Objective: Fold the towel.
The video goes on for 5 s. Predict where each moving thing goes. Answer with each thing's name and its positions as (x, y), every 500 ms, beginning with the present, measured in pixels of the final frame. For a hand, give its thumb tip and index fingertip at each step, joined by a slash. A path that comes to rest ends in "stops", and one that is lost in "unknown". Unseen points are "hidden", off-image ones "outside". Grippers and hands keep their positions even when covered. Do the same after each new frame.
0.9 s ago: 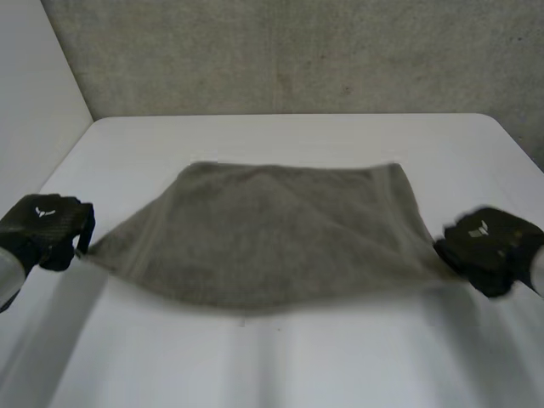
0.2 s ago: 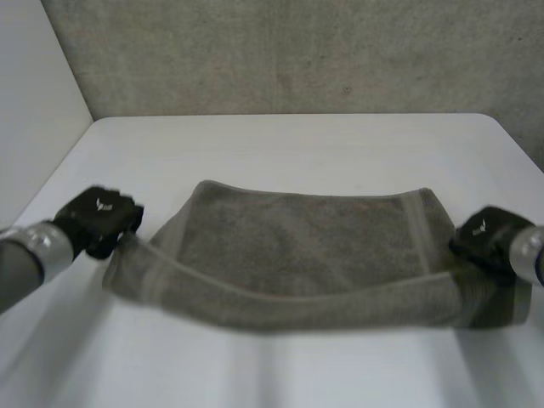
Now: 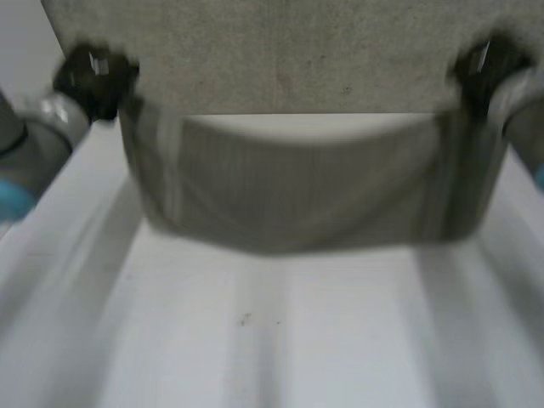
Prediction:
gray towel: (306, 184) (278, 68) (279, 178) (306, 240) (310, 243) (307, 237) stops
left robot hand: (122, 106)/(131, 96) (112, 92)/(120, 81) (108, 214)/(115, 208) (109, 267)/(117, 263) (122, 267)/(133, 254) (138, 260)/(153, 236) (151, 256)/(167, 225) (150, 254)/(161, 239) (150, 258)/(161, 241) (147, 254)/(163, 229) (149, 255)/(163, 234)
right robot hand: (469, 113)/(459, 101) (438, 101)/(426, 89) (450, 218)/(437, 208) (481, 256)/(466, 241) (474, 242)/(460, 227) (457, 223)/(444, 209) (442, 209)/(431, 195) (444, 209)/(432, 195) (443, 211)/(431, 197) (441, 213)/(429, 200) (440, 216)/(428, 203)

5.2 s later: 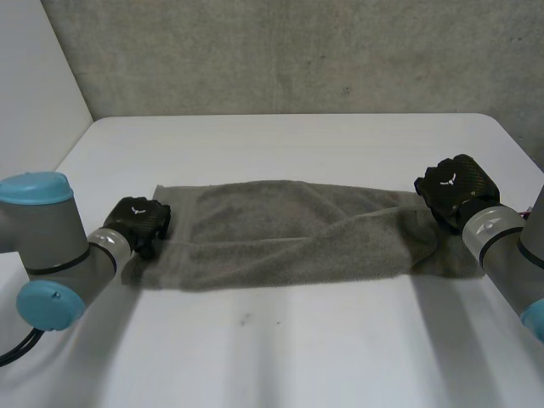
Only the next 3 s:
gray towel: (304, 234) (304, 234) (304, 234) (305, 230) (306, 221) (306, 213) (306, 215)
left robot hand: (150, 256)/(163, 236) (154, 259)/(164, 242) (149, 259)/(162, 237) (147, 223)/(156, 207) (146, 194)/(153, 180) (146, 177)/(156, 141) (144, 169)/(158, 103)
right robot hand: (439, 218)/(428, 205) (439, 219)/(428, 207) (439, 220)/(428, 207) (442, 204)/(430, 191) (441, 189)/(431, 175) (453, 170)/(442, 135) (473, 154)/(462, 87)

